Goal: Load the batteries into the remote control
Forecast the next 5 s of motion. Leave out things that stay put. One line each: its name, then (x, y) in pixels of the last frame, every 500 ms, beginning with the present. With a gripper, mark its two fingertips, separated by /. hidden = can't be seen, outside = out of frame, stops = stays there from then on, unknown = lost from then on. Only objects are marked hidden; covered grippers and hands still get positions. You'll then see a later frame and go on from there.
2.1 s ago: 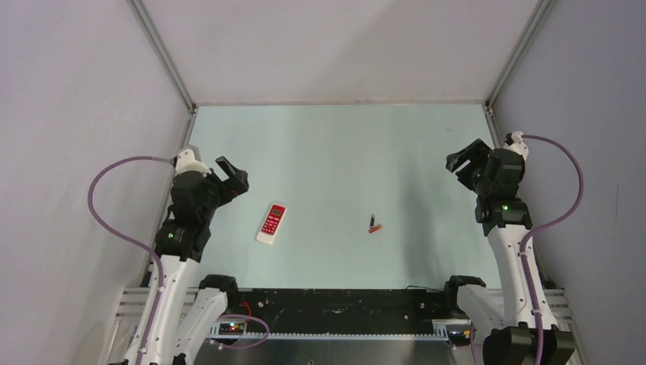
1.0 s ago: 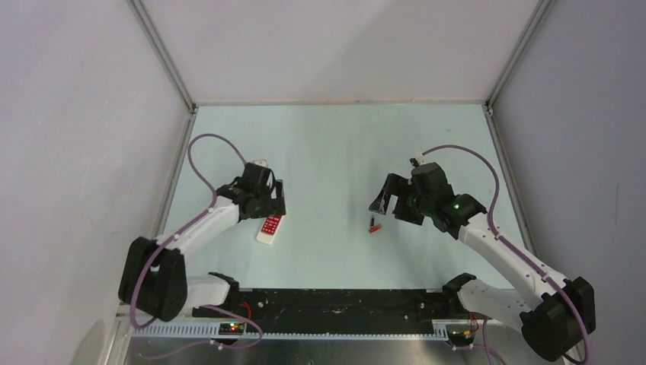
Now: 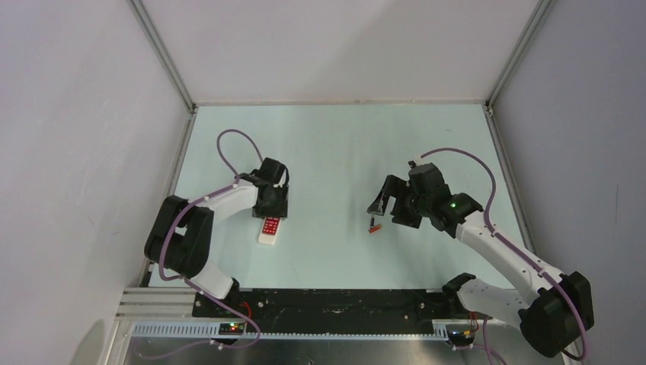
white and red remote control: (271, 224) (281, 220) (310, 189) (324, 189) (327, 197) (329, 195) (335, 194) (339, 199) (337, 202) (331, 206) (330, 202)
robot's left gripper: (267, 217)/(283, 217) (277, 213)/(293, 214) (307, 178)/(321, 178) (325, 177)/(335, 178) (328, 183)/(336, 186) (329, 181)/(337, 185) (319, 170)/(333, 174) (315, 175)/(333, 177) (316, 188)/(334, 190) (322, 197)/(333, 198) (326, 201)/(331, 201)
robot's right gripper: (369, 210)/(391, 219) (359, 212)/(380, 219) (338, 208)/(351, 205) (321, 208)/(330, 198) (316, 206)/(319, 198) (316, 205)/(317, 200) (322, 206)/(329, 200) (331, 213)/(343, 202) (333, 217)/(345, 203) (331, 216)/(343, 201) (330, 214)/(342, 198)

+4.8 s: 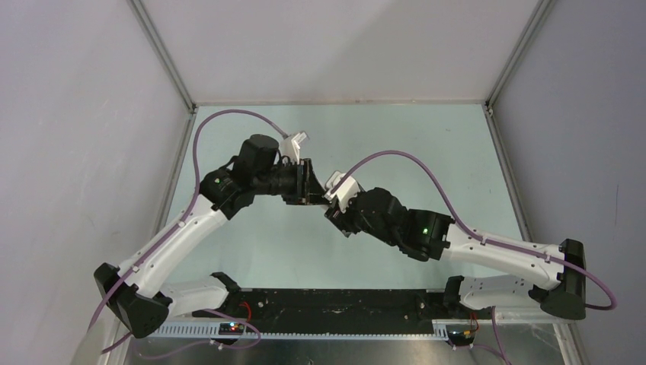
white and red remote control: (330, 206) (329, 194) (325, 181) (320, 170) (320, 161) (320, 155) (319, 157) (315, 157) (308, 156) (302, 163) (305, 175)
white battery cover: hidden (340, 201) (337, 193) (334, 182) (337, 172) (339, 165) (338, 167) (341, 169) (346, 164) (356, 160) (370, 171)
robot's left gripper: (324, 200)/(331, 200) (325, 196)/(329, 196) (315, 177)/(318, 177) (310, 166)/(312, 166) (308, 156)/(310, 154) (309, 151)/(310, 150) (306, 151)/(308, 149) (304, 155)/(305, 153) (295, 150)/(297, 148) (294, 158)/(295, 156) (290, 172)/(292, 170)
robot's right gripper: (330, 214)/(342, 198) (326, 215)/(343, 192) (353, 182)/(375, 171) (338, 177)/(347, 182) (333, 172)/(334, 174) (334, 160)/(334, 165) (332, 158)/(332, 160) (334, 164)/(334, 166) (341, 163)/(341, 163) (346, 160)/(346, 160) (395, 172)/(395, 172)

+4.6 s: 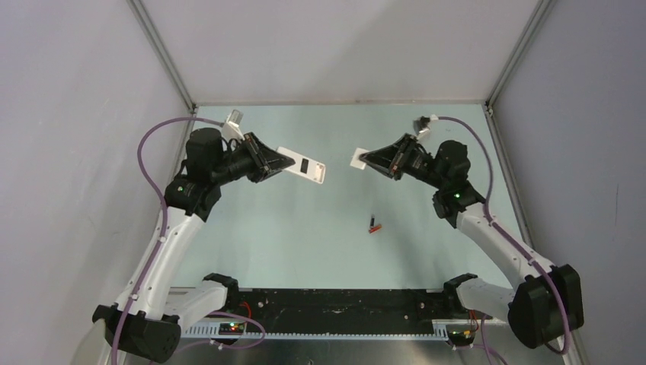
white and red remote control: (301, 165) (306, 178) (311, 191) (316, 202) (314, 199) (311, 195) (307, 195) (309, 200) stops
white battery cover: (359, 158) (374, 176) (388, 195) (401, 211) (401, 211) hidden hidden hidden hidden hidden hidden
robot's left gripper: (291, 162)/(293, 160) (290, 175)/(293, 174) (303, 193)/(304, 193) (306, 197)/(308, 198) (305, 194)/(307, 195) (303, 190)/(305, 191) (296, 190)/(298, 191) (300, 196)/(303, 197) stops
robot's right gripper: (361, 156)/(361, 157) (395, 182)/(396, 183) (399, 200)/(399, 200) (399, 204)/(409, 214) (394, 204)/(406, 212) (370, 213)/(380, 215) (365, 218)/(372, 219) (364, 214)/(372, 216) (370, 218)/(377, 220) (376, 225)/(381, 228) (373, 230)/(377, 234)

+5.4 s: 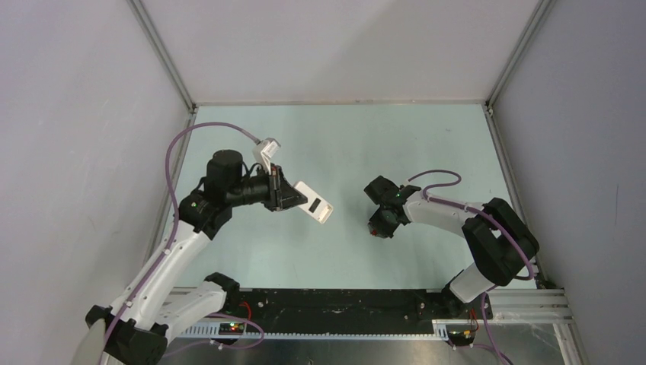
white and red remote control: (312, 203) (316, 205) (320, 206) (323, 208) (321, 211) (312, 192) (309, 185) (307, 186) (305, 191) (306, 196) (304, 197)
robot's left gripper: (304, 197)/(307, 198) (308, 199)/(310, 200) (310, 201)/(312, 201) (315, 201)/(316, 202) (315, 201)/(316, 206) (316, 186)/(319, 185) (312, 173)/(312, 173) (307, 179)/(308, 178) (306, 188)/(308, 187) stops
robot's right gripper: (373, 231)/(376, 233) (374, 232)/(376, 233) (354, 213)/(373, 223) (324, 218)/(335, 209) (327, 228)/(327, 226) (315, 209)/(315, 208) (313, 196)/(313, 196) (336, 187)/(344, 193) (376, 227)/(383, 231) (375, 234)/(386, 239) (371, 231)/(380, 235)

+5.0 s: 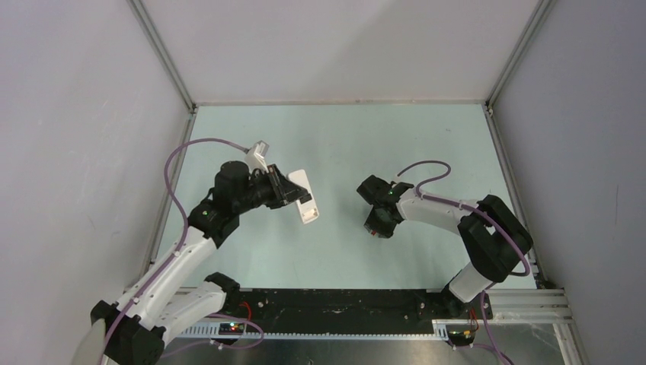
white and red remote control: (304, 197) (303, 200) (303, 199) (308, 189) (311, 182) (313, 181) (314, 183) (313, 186) stops
red battery: (376, 230) (376, 230) (374, 232) (347, 213) (325, 200) (321, 203) (320, 207) stops
robot's left gripper: (303, 191)/(305, 190) (302, 194)/(305, 194) (302, 194)/(304, 193) (307, 183)/(309, 183) (312, 176)/(314, 176) (314, 177)/(316, 176) (315, 177)/(317, 177) (314, 182)/(316, 181) stops
robot's right gripper: (371, 230)/(379, 235) (372, 230)/(378, 234) (373, 234)/(373, 234) (352, 209)/(352, 209) (324, 199)/(324, 199) (319, 204)/(319, 204) (317, 208)/(317, 208) (318, 210)/(318, 210) stops

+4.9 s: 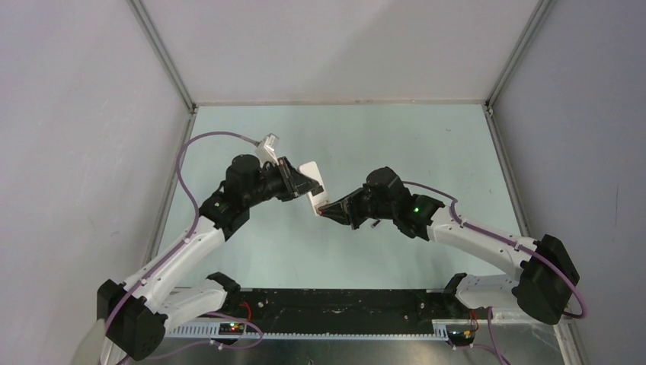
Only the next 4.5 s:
white and red remote control: (315, 189) (317, 190) (320, 192) (322, 196) (326, 201) (327, 204) stops
robot's left gripper: (315, 183)/(318, 183) (316, 185)/(318, 184) (318, 184)/(320, 184) (324, 194)/(326, 193) (328, 199)/(330, 198) stops
robot's right gripper: (321, 209)/(322, 212) (321, 207)/(322, 213) (322, 199)/(330, 224) (328, 201)/(343, 223) (325, 219)/(345, 225) (322, 225)/(342, 227) (322, 224)/(340, 226) stops

